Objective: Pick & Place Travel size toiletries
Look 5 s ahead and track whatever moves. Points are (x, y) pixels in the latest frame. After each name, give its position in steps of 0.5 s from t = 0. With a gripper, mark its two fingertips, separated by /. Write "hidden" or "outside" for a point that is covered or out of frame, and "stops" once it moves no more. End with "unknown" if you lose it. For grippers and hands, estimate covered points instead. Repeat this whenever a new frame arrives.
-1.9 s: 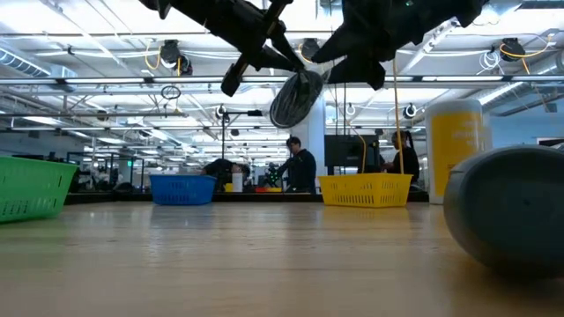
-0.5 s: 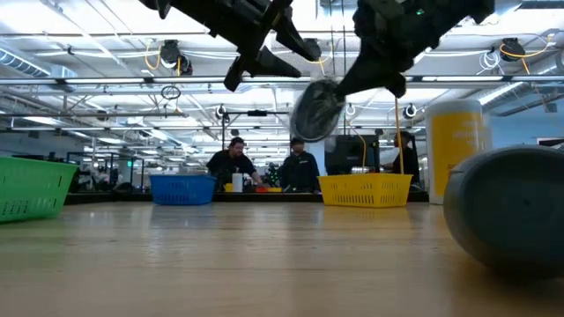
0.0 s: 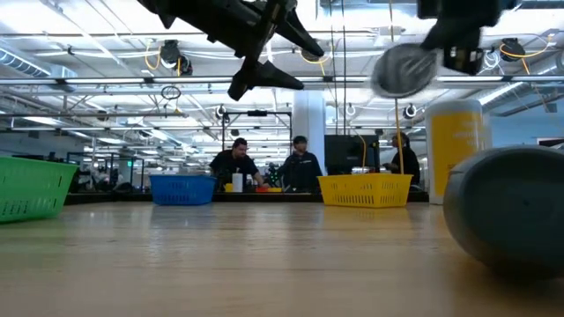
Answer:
black cable in clear bag: (405, 70) (539, 92) (532, 146) (534, 153) (536, 158) (536, 160) stops
robot's left gripper: (307, 83)/(323, 52) (308, 79)/(323, 47) (309, 64)/(326, 23) (304, 41)/outside (295, 7)/outside (254, 50)/(281, 4) (151, 63)/(168, 36) (114, 53)/(122, 24) (112, 61)/(118, 38) (123, 66)/(132, 46) (134, 71)/(143, 53)
robot's right gripper: (419, 58)/(419, 58) (549, 68)/(549, 68) (548, 132)/(549, 134) (555, 98)/(556, 122) (533, 73)/(533, 90) outside/(503, 6) outside outside outside (427, 40)/(425, 41) (463, 97)/(405, 107)

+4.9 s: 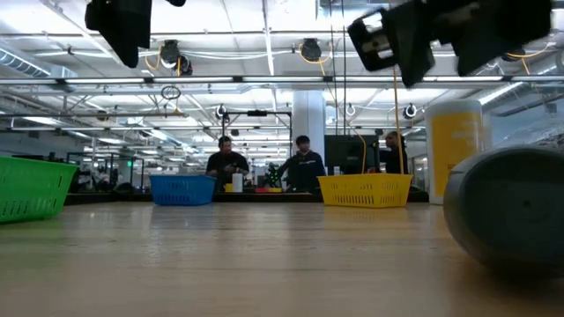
dark grey bottle: (515, 211) (515, 211) (515, 211) (515, 211) (490, 211) (496, 210) (472, 201) (354, 67) (324, 64) (348, 110) (359, 150)
robot's left gripper: (133, 70)/(141, 52) (145, 74)/(152, 56) (153, 79)/(160, 63) (149, 76)/(153, 59) (150, 76)/(153, 59) (151, 76)/(155, 60) (150, 76)/(155, 60) (141, 77)/(143, 61) (134, 76)/(133, 59) (130, 70)/(129, 52) (137, 35)/(140, 15)
robot's right gripper: (447, 84)/(405, 92) (486, 112)/(396, 123) (477, 41)/(378, 67) (560, 199)/(414, 189) outside/(433, 230) outside/(449, 260) (551, 276)/(456, 258) (414, 142)/(371, 143) (340, 89)/(340, 91) (355, 126)/(366, 127) (360, 168)/(373, 169)

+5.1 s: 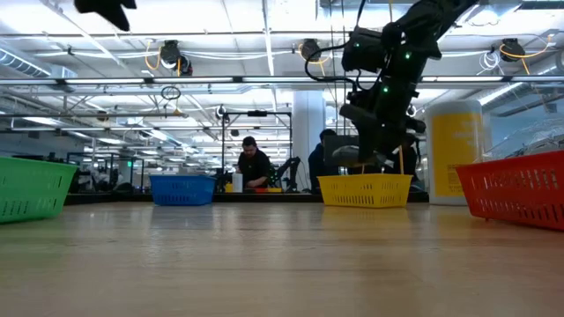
dark grey bottle: (361, 158) (363, 188) hidden hidden hidden hidden hidden hidden hidden hidden hidden
robot's left gripper: (134, 32)/(137, 11) (104, 84)/(113, 65) (108, 57)/(103, 42) (96, 29)/(96, 29) (91, 20)/(91, 20) (99, 46)/(99, 46) (97, 46)/(94, 43) stops
robot's right gripper: (360, 168)/(373, 169) (360, 167)/(375, 168) (356, 104)/(366, 113) (383, 36)/(383, 37) (422, 28)/(422, 28) (440, 54)/(440, 54) (445, 94)/(445, 94) stops

